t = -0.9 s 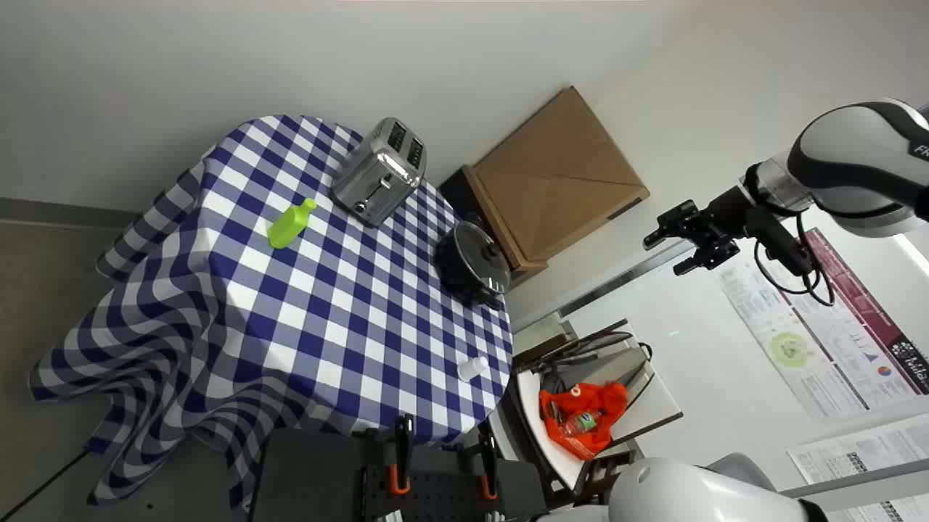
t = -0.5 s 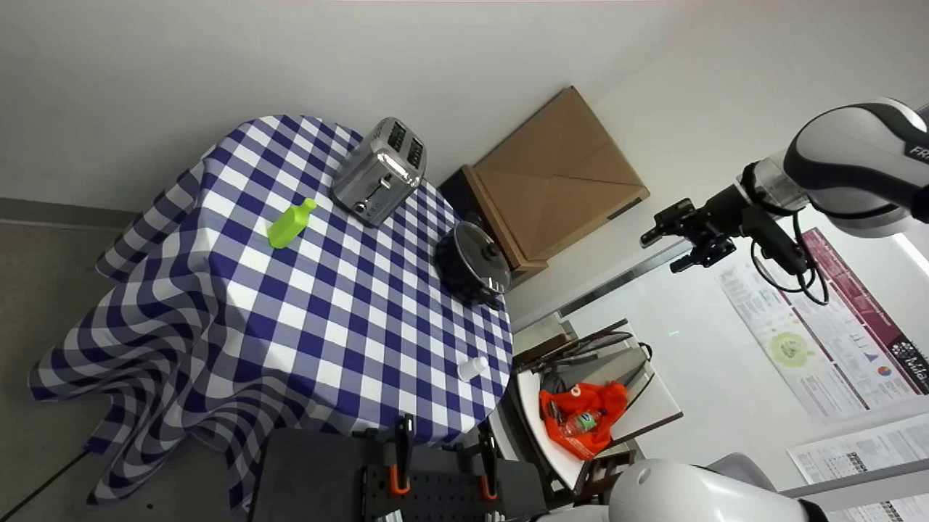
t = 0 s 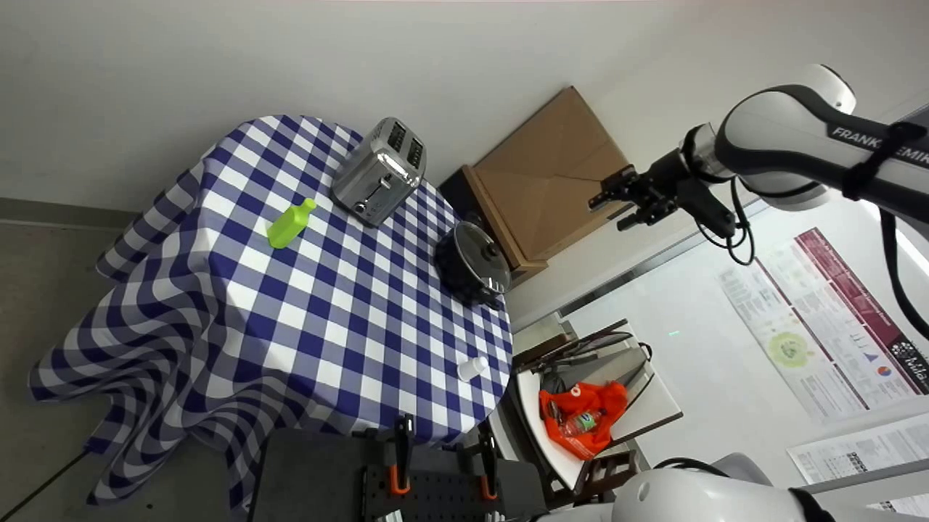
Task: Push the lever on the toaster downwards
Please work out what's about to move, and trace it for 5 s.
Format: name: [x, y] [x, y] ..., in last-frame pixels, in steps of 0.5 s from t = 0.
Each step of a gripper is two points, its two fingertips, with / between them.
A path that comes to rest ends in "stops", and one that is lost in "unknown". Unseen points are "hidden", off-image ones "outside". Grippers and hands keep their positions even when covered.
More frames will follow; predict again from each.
gripper: [618, 226]/[590, 209] [543, 196]/[528, 191] [501, 196]/[500, 196] [463, 187]/[462, 187] [438, 169]/[438, 169] [421, 165]/[420, 165] [416, 174]/[415, 174] [409, 171]/[409, 172] [404, 175]/[403, 175] [399, 176]/[398, 176] [394, 180]/[393, 180]

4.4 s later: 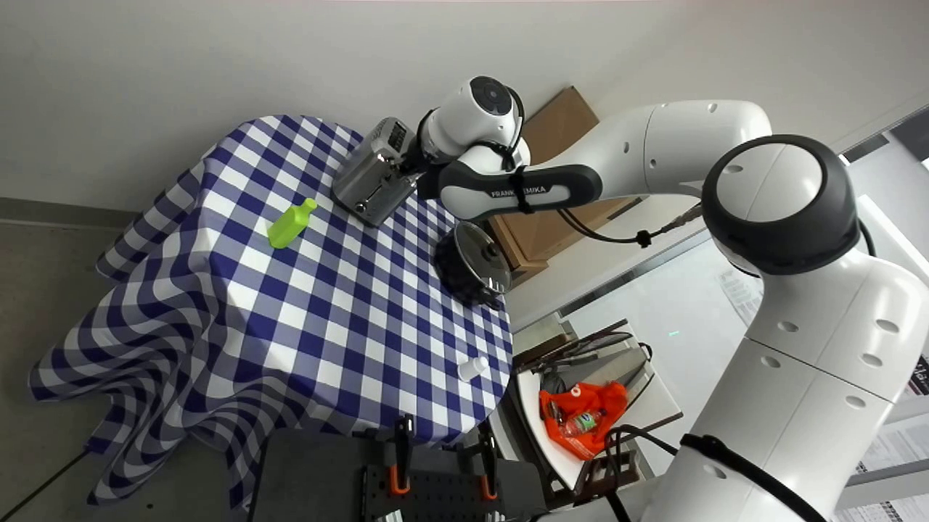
toaster lever: [385, 183] [385, 183] [385, 183] [385, 183] [385, 183] [379, 185] [372, 191] stops
gripper: [400, 175]/[399, 175] [394, 180]/[394, 180] [394, 177]/[393, 177] [394, 178]/[393, 178] [395, 182]/[395, 182] [386, 185]/[385, 185] [364, 191]/[364, 192] [355, 188]/[355, 188] [339, 193]/[338, 193] [354, 197]/[354, 197] [382, 200]/[382, 200]

